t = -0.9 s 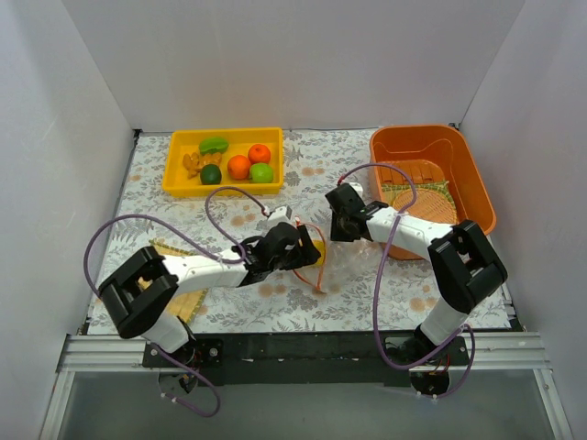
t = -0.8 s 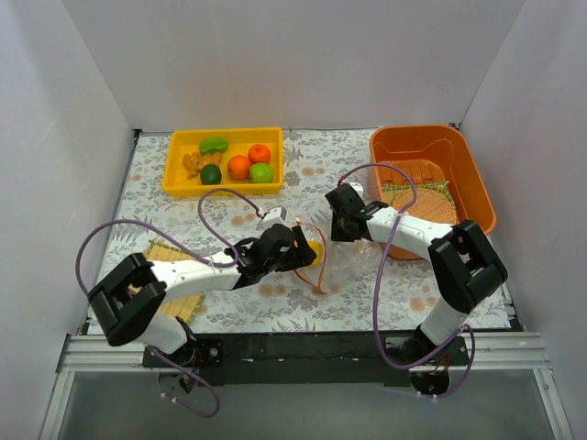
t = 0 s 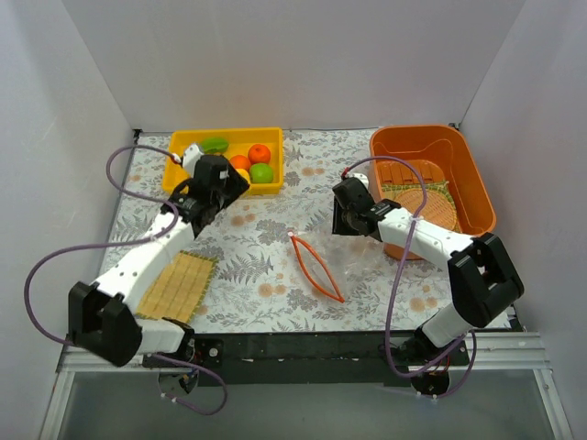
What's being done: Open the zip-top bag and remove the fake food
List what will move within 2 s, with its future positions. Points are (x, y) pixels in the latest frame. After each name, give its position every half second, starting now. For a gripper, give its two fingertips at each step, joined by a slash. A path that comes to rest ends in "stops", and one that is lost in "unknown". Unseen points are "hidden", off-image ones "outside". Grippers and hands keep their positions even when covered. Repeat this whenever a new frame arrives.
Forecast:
yellow fake fruit: (238, 179) hidden (221, 157) (226, 156) (226, 156)
robot's left gripper: (228, 194)/(244, 181) (205, 157)/(220, 141) (204, 166)/(224, 145) (254, 210)/(282, 194) (265, 246)/(296, 237)
robot's right gripper: (334, 228)/(344, 228) (324, 217)/(345, 216) (323, 214)/(346, 211) (334, 220)/(357, 217) (348, 227)/(372, 225)

